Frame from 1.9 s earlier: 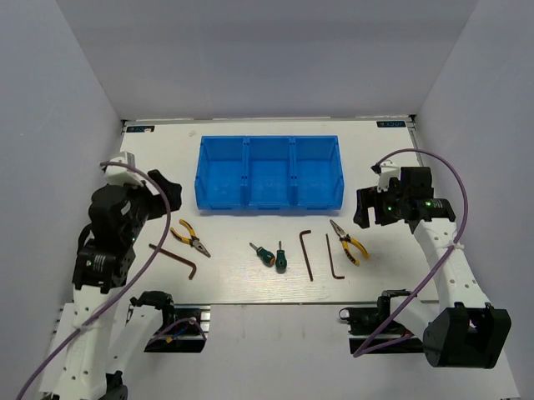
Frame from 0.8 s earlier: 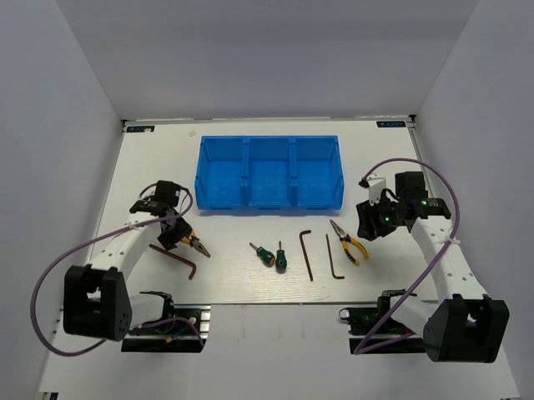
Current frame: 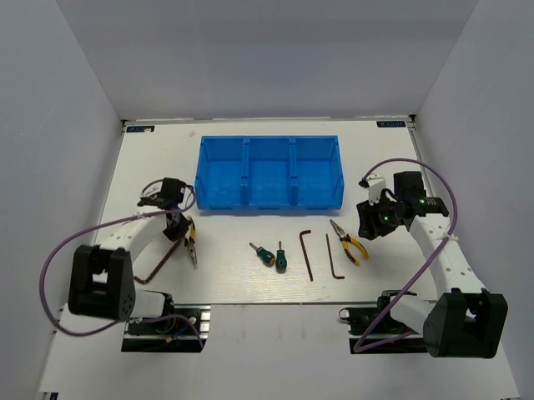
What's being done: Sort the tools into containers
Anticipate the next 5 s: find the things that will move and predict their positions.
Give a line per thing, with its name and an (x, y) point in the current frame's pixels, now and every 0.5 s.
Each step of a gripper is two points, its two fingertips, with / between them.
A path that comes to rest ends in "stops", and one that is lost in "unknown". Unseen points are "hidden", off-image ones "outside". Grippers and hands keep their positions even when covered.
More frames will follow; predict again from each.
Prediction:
yellow-handled pliers: (190, 240) (203, 163) (215, 169) (226, 177) stops
yellow-handled pliers: (350, 242) (350, 242) (350, 242) (350, 242) (349, 242) (333, 230) (274, 190) (226, 166) (219, 176) (220, 186) (219, 185)
robot's left gripper: (181, 235)/(181, 235) (198, 159)/(199, 159) (217, 157)/(226, 153) (215, 146)/(226, 143) (180, 218)/(192, 209) (179, 243)/(191, 230) (172, 253)/(185, 239) (165, 259)/(180, 243) (155, 261)/(172, 246) (153, 262)/(168, 252) (162, 255)/(165, 253)
robot's right gripper: (360, 234)/(370, 229) (363, 233)/(366, 231) (360, 235)/(370, 230) (358, 248)/(368, 242) (362, 244)/(362, 244) (354, 227)/(354, 225) (282, 177)/(282, 175) (238, 178)/(239, 177) (229, 178)/(231, 177) (227, 170)/(235, 165) (282, 144)/(291, 141)

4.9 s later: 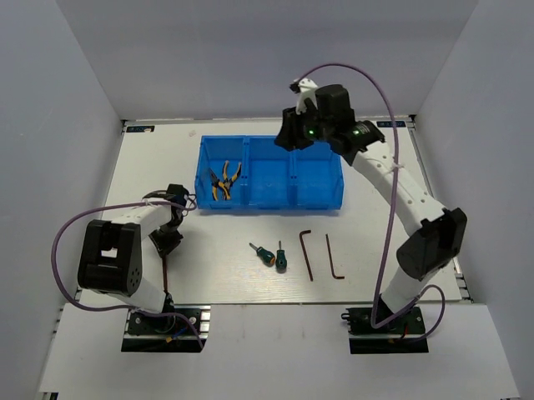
large hex key: (165, 264) (170, 258) (186, 246) (188, 226) (189, 222) (188, 225) (184, 229) (207, 173) (265, 161) (269, 174) (270, 174)
robot's left gripper: (161, 256)/(166, 253) (166, 252)/(167, 251) (181, 238)/(183, 237) (180, 217)/(180, 217) (180, 224)/(185, 221) (182, 230)/(191, 226) (182, 229)/(183, 228) (213, 171)/(214, 171) (266, 160)/(267, 160) (267, 168)/(274, 168) (250, 184)/(261, 185)
robot's right gripper: (275, 141)/(283, 138) (311, 170)/(319, 168) (318, 171)/(327, 169) (321, 170)/(330, 169) (322, 173)/(331, 171) (325, 176)/(334, 175) (327, 178)/(340, 176) (332, 227)/(332, 227) (336, 245)/(342, 241) (333, 250)/(340, 246) (327, 251)/(333, 248)

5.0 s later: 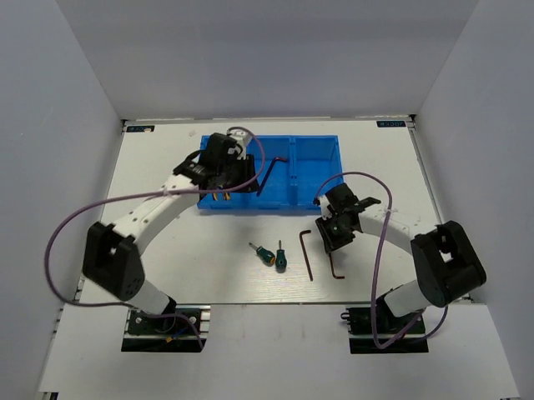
medium hex key: (306, 253) (306, 253) (306, 253) (306, 253) (306, 253) (303, 254) (290, 258) stops
thin hex key: (332, 258) (329, 247) (307, 217) (273, 183) stops
robot's left gripper: (249, 187)/(259, 188) (252, 212)/(264, 212) (265, 217)/(277, 218) (262, 221)/(275, 222) (287, 238)/(300, 240) (308, 245)/(320, 246) (298, 253)/(309, 255) (294, 247)/(305, 248) (281, 251)/(292, 253) (287, 251)/(294, 252) (293, 251)/(294, 251)
robot's right gripper: (327, 251)/(333, 248) (327, 244)/(327, 244) (296, 204)/(296, 204) (256, 162)/(256, 162) (266, 175)/(270, 174) (326, 147)/(330, 146) (352, 175)/(356, 176) (350, 203)/(354, 203) (349, 218)/(353, 217) stops

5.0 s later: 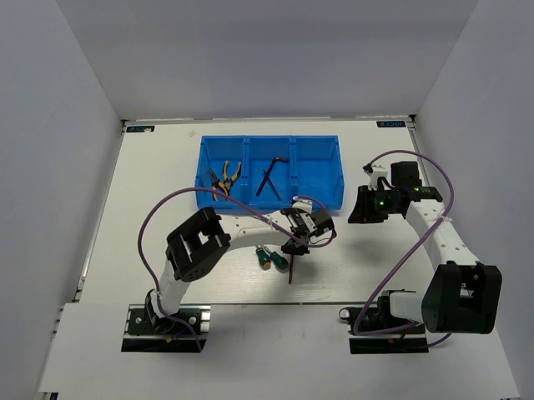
medium hex key: (293, 258) (291, 224) (276, 173) (277, 181) stops
stubby green screwdriver with orange cap: (262, 256) (262, 256) (262, 256) (262, 256) (262, 256) (262, 256) (262, 256) (262, 256) (263, 255) (266, 254) (297, 217)
stubby green screwdriver: (277, 259) (277, 259) (277, 259) (277, 259) (277, 259) hidden hidden hidden hidden (317, 178) (323, 177)
robot's left gripper: (293, 251)/(293, 251) (297, 210)/(297, 210) (270, 155)/(271, 155) (263, 166)/(276, 165) (220, 199)/(245, 194) (211, 228)/(236, 221) (207, 238)/(230, 230) (237, 254)/(260, 249) (251, 258)/(275, 254) (259, 259)/(275, 257) (288, 231)/(299, 231)
robot's right gripper: (349, 220)/(353, 220) (350, 220)/(353, 220) (349, 224)/(354, 222) (332, 241)/(339, 233) (300, 272)/(305, 255) (278, 271)/(286, 253) (278, 264)/(283, 256) (303, 219)/(310, 211) (314, 177)/(323, 173) (307, 180)/(322, 173) (348, 172)/(348, 172)

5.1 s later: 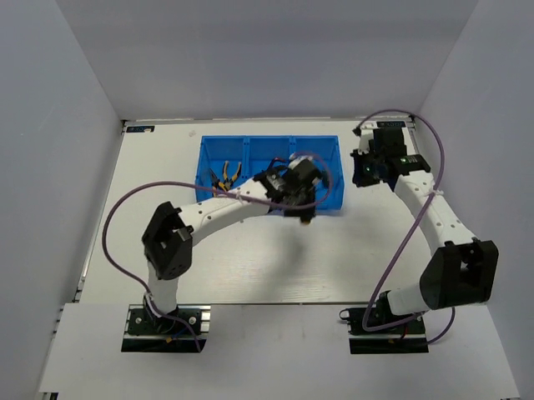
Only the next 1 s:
stubby green screwdriver with orange cap: (303, 211) (314, 173) (314, 178)
robot's left gripper: (301, 215)/(311, 215) (311, 176)/(320, 176) (311, 174)/(331, 177)
robot's right gripper: (354, 180)/(354, 180) (376, 205)/(376, 205) (362, 216)/(374, 215)

